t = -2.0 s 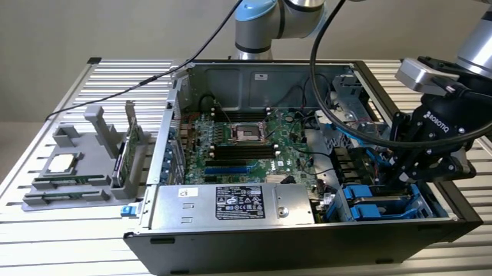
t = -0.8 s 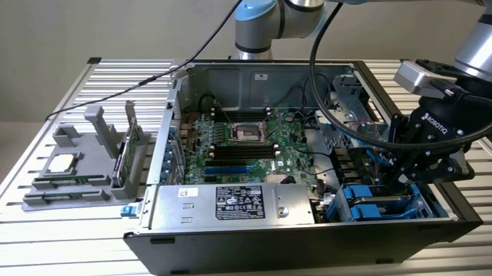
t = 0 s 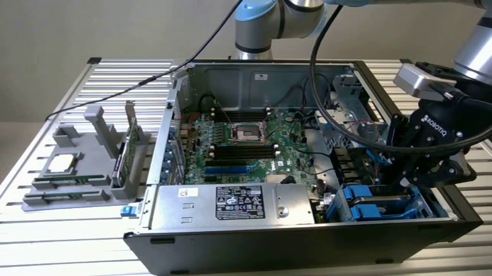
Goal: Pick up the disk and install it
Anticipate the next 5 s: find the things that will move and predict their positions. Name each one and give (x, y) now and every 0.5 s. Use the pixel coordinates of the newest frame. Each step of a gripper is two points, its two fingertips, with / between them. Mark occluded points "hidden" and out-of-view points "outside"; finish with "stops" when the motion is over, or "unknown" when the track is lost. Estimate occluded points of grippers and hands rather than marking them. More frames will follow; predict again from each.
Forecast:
gripper: (387, 185)/(392, 191) (385, 179)/(396, 195) (386, 172)/(400, 192) (390, 165)/(406, 185) (395, 158)/(411, 178) (397, 153)/(413, 173) (390, 153)/(405, 173) (381, 153)/(396, 173) (377, 153)/(391, 174) stops

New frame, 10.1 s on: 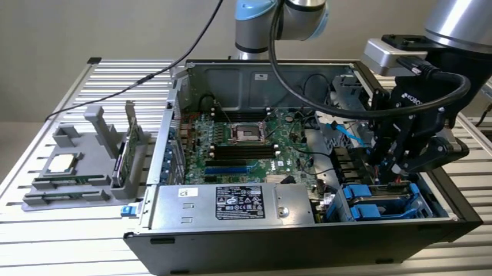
gripper: (373, 162)/(387, 181) (380, 172)/(381, 172) (378, 169)/(384, 177) (375, 165)/(381, 172) (375, 164)/(381, 171) (377, 163)/(383, 170) (378, 163)/(384, 170) (379, 163)/(385, 170) (379, 163)/(385, 170) (377, 160)/(389, 173) (377, 160)/(389, 173)

